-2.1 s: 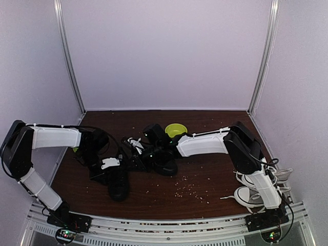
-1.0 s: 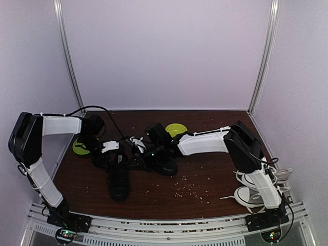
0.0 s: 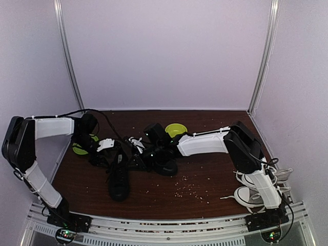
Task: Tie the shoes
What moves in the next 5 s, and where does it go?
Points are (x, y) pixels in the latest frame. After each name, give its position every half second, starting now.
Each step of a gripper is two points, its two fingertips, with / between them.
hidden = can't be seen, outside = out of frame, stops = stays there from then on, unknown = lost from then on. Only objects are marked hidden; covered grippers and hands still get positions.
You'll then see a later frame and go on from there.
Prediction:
left gripper: (108, 168)/(111, 166) (110, 166)/(112, 164) (109, 165)/(111, 163) (108, 161)/(110, 159) (108, 160)/(109, 158) (112, 176)/(115, 172) (112, 177)/(115, 173) (111, 177)/(115, 173) (105, 166)/(110, 158) (98, 152)/(103, 140) (99, 169)/(102, 159)
right gripper: (127, 165)/(128, 167) (126, 165)/(127, 167) (128, 169)/(129, 172) (129, 172)/(131, 175) (128, 169)/(129, 172) (127, 167)/(128, 170) (126, 166)/(127, 168) (126, 164)/(127, 167) (129, 144)/(136, 150) (133, 119)/(146, 131) (130, 131)/(145, 143)

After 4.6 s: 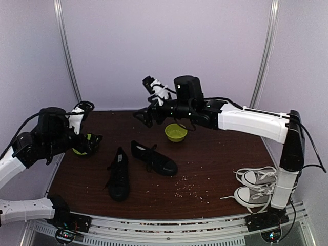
black lace-up shoe: (119, 177) (119, 177) (119, 177) (123, 177) (132, 187) (136, 192) stops
left gripper: (96, 149)/(102, 136) (100, 175)/(102, 165) (110, 181)/(112, 171) (118, 180)/(119, 170) (125, 188)/(127, 177) (115, 187)/(119, 178) (112, 193)/(118, 185) (114, 197)/(120, 190) (117, 198)/(122, 192) (117, 199)/(123, 193) (121, 198)/(125, 194)
right gripper: (133, 114)/(149, 127) (129, 135)/(144, 147) (134, 167)/(142, 176) (127, 172)/(135, 180) (134, 181)/(142, 189) (146, 176)/(149, 180) (133, 171)/(135, 174) (129, 173)/(131, 177) stops

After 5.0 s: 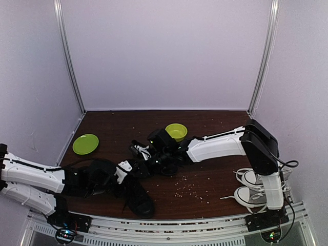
left gripper: (121, 198)/(125, 194) (118, 200)/(122, 197) (118, 199)/(121, 196) (119, 198)/(121, 196) (120, 200)/(123, 198) (121, 200)/(123, 198) (121, 200)/(124, 198) (121, 201)/(123, 199) (120, 202)/(123, 200) (113, 197)/(119, 195) (108, 202)/(114, 196)
right gripper: (129, 174)/(131, 177) (132, 172)/(133, 175) (133, 172)/(134, 175) (134, 173)/(135, 175) (136, 173)/(138, 175) (140, 174)/(141, 177) (142, 174)/(143, 177) stops

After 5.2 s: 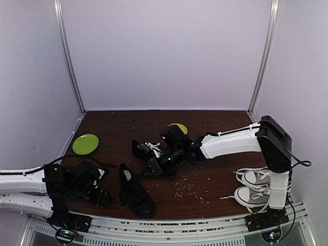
left gripper: (105, 206)/(111, 199) (119, 205)/(126, 200) (119, 205)/(123, 202) (111, 197)/(113, 194) (107, 193)/(110, 191) (106, 191)/(109, 189) (106, 190)/(108, 188) (107, 190)/(111, 185) (106, 189)/(115, 180) (105, 190)/(115, 178) (104, 199)/(115, 187)
right gripper: (142, 173)/(144, 175) (141, 172)/(143, 174) (141, 172)/(143, 174) (147, 181)/(149, 183) (150, 185)/(151, 187) (151, 184)/(153, 186) (152, 183)/(154, 186) (151, 181)/(154, 184) (146, 176)/(150, 180) (137, 175)/(142, 178) (138, 174)/(142, 178)

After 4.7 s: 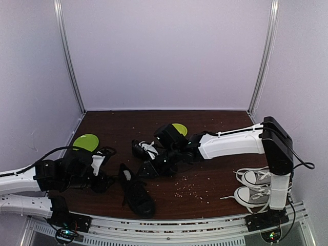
left gripper: (104, 192)/(115, 180) (105, 202)/(115, 190) (106, 210)/(117, 199) (113, 207)/(122, 197) (114, 206)/(122, 197) (112, 206)/(120, 197) (110, 206)/(117, 197) (116, 205)/(122, 198) (117, 204)/(122, 198) (112, 208)/(118, 202) (109, 211)/(116, 206)

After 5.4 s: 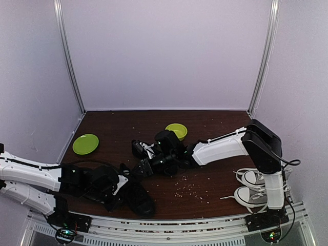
left gripper: (110, 211)/(118, 206) (113, 204)/(120, 200) (117, 197)/(121, 193) (120, 198)/(124, 194) (121, 200)/(125, 197) (121, 202)/(124, 199) (120, 204)/(124, 202) stops
right gripper: (131, 173)/(134, 178) (131, 175)/(135, 179) (131, 176)/(135, 180) (132, 176)/(134, 179) (135, 177)/(136, 180) (139, 178)/(140, 181) (142, 181)/(144, 183) (145, 185)/(147, 187) (148, 188)/(150, 190) stops

